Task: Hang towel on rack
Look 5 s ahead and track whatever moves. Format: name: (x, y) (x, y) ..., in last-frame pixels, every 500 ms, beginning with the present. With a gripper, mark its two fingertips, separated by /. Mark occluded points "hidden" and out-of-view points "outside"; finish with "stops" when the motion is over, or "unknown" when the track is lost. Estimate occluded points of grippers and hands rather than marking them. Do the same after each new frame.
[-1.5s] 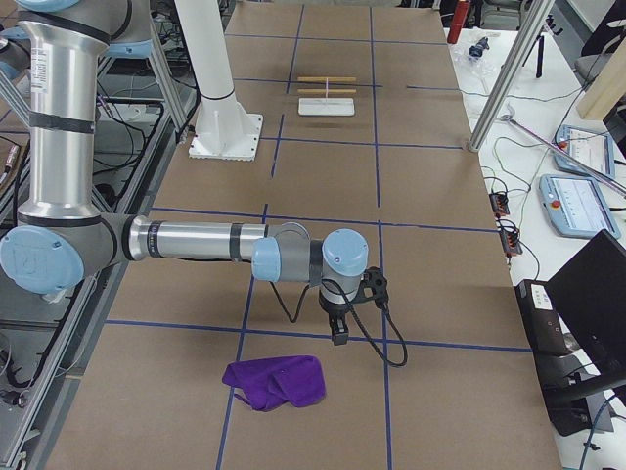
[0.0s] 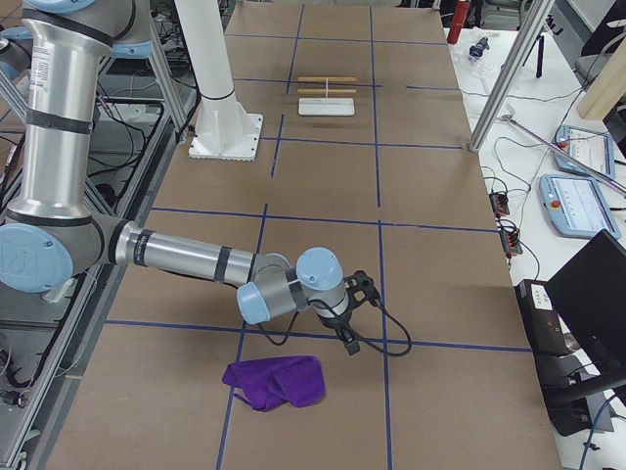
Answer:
purple towel: (278, 381) (278, 381) (278, 381) (280, 379) (305, 339) (344, 277) (382, 215) (382, 177) (374, 143) (367, 111) (363, 109)
right gripper: (352, 354)/(356, 349) (327, 365)/(330, 360) (301, 376)/(304, 372) (299, 374)/(301, 370) (324, 330)/(326, 327) (360, 265)/(362, 262) (395, 200)/(397, 197) (390, 161)/(392, 159) (377, 127)/(379, 125) (365, 94)/(367, 92) (361, 93)/(363, 91)
left gripper: outside outside outside outside outside outside (385, 32)/(388, 30) (381, 48)/(384, 46) (376, 67)/(380, 65) (371, 85)/(375, 83) (366, 85)/(371, 83)

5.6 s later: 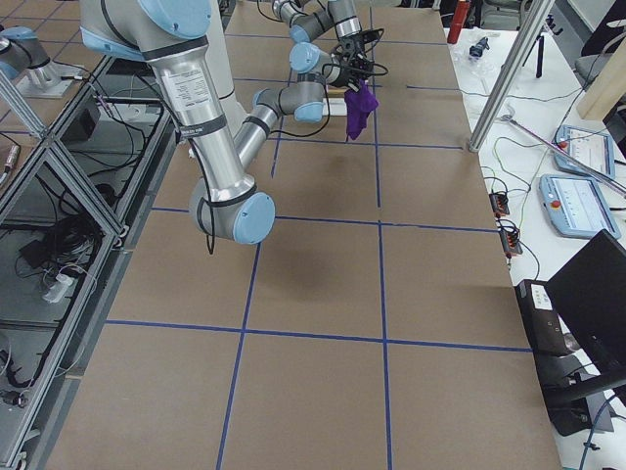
purple towel: (359, 108) (352, 101) (344, 94) (338, 88) stops
right gripper: (356, 91)/(358, 89) (368, 117)/(372, 113) (380, 144)/(386, 137) (390, 166)/(398, 158) (392, 175)/(400, 167) (394, 184)/(402, 176) (393, 210)/(403, 204) (369, 275)/(378, 272) (351, 323)/(358, 320) (342, 351)/(344, 345) (339, 355)/(340, 349)
left gripper: (361, 84)/(365, 82) (354, 78)/(358, 77) (347, 72)/(350, 71) (342, 68)/(345, 67) (342, 69)/(346, 68) (343, 71)/(347, 69) (350, 63)/(354, 61) (356, 38)/(360, 36) (360, 24)/(363, 23) outside outside

